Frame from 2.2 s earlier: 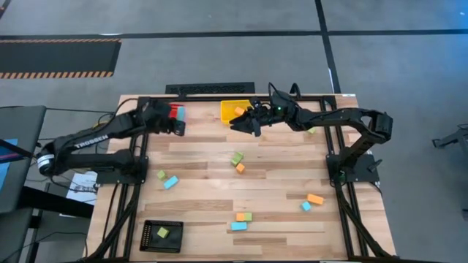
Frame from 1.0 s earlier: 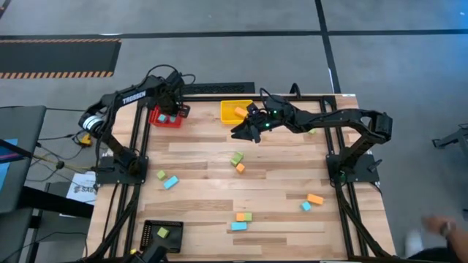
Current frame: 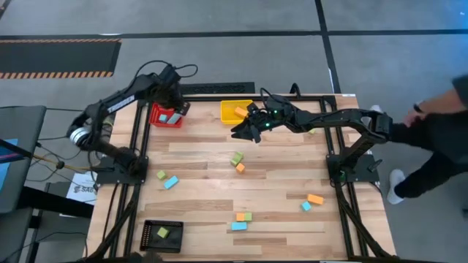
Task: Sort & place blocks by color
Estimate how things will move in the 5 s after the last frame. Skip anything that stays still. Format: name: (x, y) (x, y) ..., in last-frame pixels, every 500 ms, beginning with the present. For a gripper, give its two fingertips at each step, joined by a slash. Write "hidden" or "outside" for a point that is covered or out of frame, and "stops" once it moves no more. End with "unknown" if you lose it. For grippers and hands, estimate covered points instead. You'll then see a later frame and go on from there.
robot's left gripper: (175, 107)/(182, 110) (209, 128)/(213, 135) (222, 144)/(224, 152) (223, 155)/(223, 164) (222, 157)/(223, 166) (229, 158)/(231, 167) (232, 178)/(228, 191) (216, 185)/(213, 199) (217, 185)/(214, 199) stops
robot's right gripper: (231, 136)/(231, 131) (231, 155)/(231, 148) (248, 167)/(251, 156) (274, 186)/(281, 176) (293, 202)/(301, 191) (274, 191)/(280, 179) (259, 206)/(259, 192) (252, 218)/(250, 203) (247, 227)/(246, 212) (245, 224)/(245, 209) (250, 225)/(250, 211)

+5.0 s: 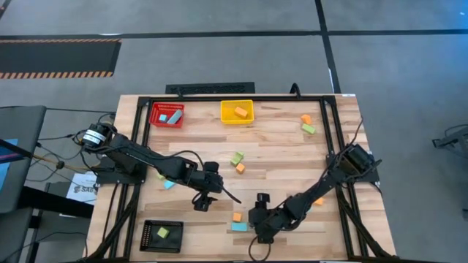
green cube: hidden hidden hidden (245, 175) (219, 194) (205, 202) (205, 201) (205, 203) (188, 202) (162, 231) (171, 241)
robot's left gripper: (220, 186)/(217, 199) (220, 186)/(217, 199) (232, 180)/(234, 191) (222, 185)/(220, 198) (210, 189)/(208, 203) (211, 195)/(206, 209) (211, 196)/(207, 208) (210, 201)/(207, 207) (190, 201)/(187, 207) (166, 229)/(164, 235) (175, 238)/(173, 244)
robot's right gripper: (250, 225)/(250, 211) (252, 221)/(252, 215) (263, 190)/(263, 183) (242, 180)/(242, 175) (217, 199)/(217, 196) (203, 206)/(203, 203) (204, 205)/(204, 203) (204, 206)/(204, 203) (200, 190)/(200, 185) (202, 189)/(202, 184) (204, 190)/(204, 185)

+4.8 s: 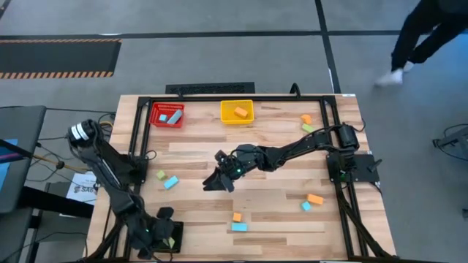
long blue block: (170, 182) (170, 182) (170, 182) hidden hidden hidden hidden hidden (162, 115) (165, 116) (166, 116)
robot's left gripper: (172, 240)/(170, 246) (178, 233)/(174, 245) (174, 222)/(169, 238) (167, 172)/(176, 183) (168, 170)/(176, 181) (168, 178)/(174, 190) (171, 181)/(173, 185) (177, 149)/(180, 153) (163, 114)/(167, 116) (162, 112)/(167, 114) (163, 111)/(171, 116)
robot's right gripper: (203, 189)/(203, 184) (204, 190)/(204, 185) (205, 187)/(204, 182) (214, 189)/(213, 182) (219, 187)/(219, 179) (221, 192)/(221, 184) (220, 191)/(221, 182) (226, 202)/(226, 192) (226, 203)/(227, 193) (226, 204)/(228, 194) (227, 207)/(229, 197)

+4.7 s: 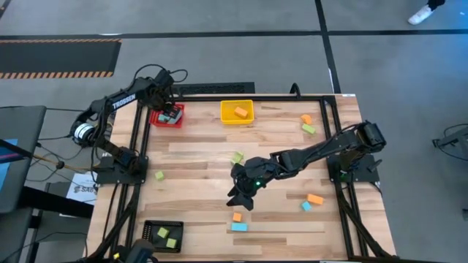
long orange block: (315, 199) (315, 199) (315, 199) (315, 199) (316, 200) (312, 201) (294, 202) hidden hidden (236, 115) (238, 116)
blue cube: (306, 206) (306, 206) (306, 206) hidden hidden hidden (295, 213) stops
robot's left gripper: (161, 110)/(167, 113) (166, 118)/(175, 122) (194, 139)/(199, 148) (223, 163)/(224, 176) (220, 163)/(222, 175) (219, 163)/(221, 175) (206, 145)/(209, 157) (205, 158)/(209, 171) (205, 168)/(210, 180) (205, 165)/(211, 176) (204, 164)/(210, 175)
robot's right gripper: (227, 206)/(229, 196) (228, 207)/(229, 197) (269, 196)/(276, 186) (309, 197)/(311, 184) (312, 202)/(315, 190) (311, 202)/(313, 195) (286, 199)/(288, 193) (229, 141)/(232, 136) (227, 107)/(231, 104) (223, 107)/(228, 103) (222, 107)/(228, 101)

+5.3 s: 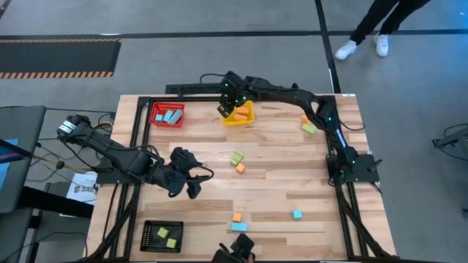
robot's left gripper: (202, 164)/(208, 175) (174, 171)/(181, 181) (152, 167)/(160, 176) (157, 168)/(163, 177) (158, 172)/(162, 181) (162, 174)/(164, 178) (177, 192)/(178, 196) (165, 233)/(166, 238) (168, 234)/(170, 242) (162, 235)/(165, 248) (180, 202)/(183, 215)
robot's right gripper: (223, 108)/(230, 102) (226, 119)/(231, 111) (226, 151)/(228, 140) (226, 163)/(228, 152) (227, 166)/(229, 155) (227, 166)/(230, 155) (236, 163)/(239, 151) (242, 168)/(244, 156) (237, 165)/(240, 154) (237, 164)/(240, 152) (250, 159)/(254, 148)

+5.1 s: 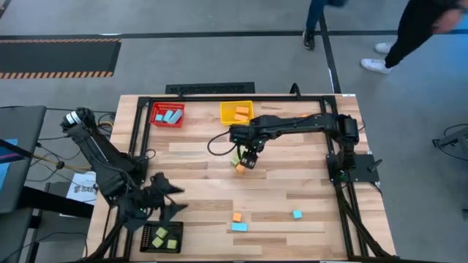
orange cube: (240, 168) hidden hidden hidden hidden hidden hidden (231, 117) stops
robot's left gripper: (185, 191)/(189, 204) (192, 177)/(197, 190) (196, 175)/(200, 188) (196, 175)/(201, 188) (193, 171)/(197, 184) (193, 167)/(198, 181) (193, 168)/(198, 181) (193, 168)/(197, 181) (192, 167)/(197, 180) (193, 164)/(198, 176) (193, 163)/(199, 175)
robot's right gripper: (249, 159)/(253, 149) (239, 166)/(246, 158) (238, 170)/(244, 161) (239, 172)/(243, 166) (237, 134)/(240, 130) (229, 113)/(232, 111) (224, 115)/(228, 113) (233, 116)/(244, 108) (277, 111)/(287, 100) (298, 120)/(310, 113) (300, 120)/(312, 115)

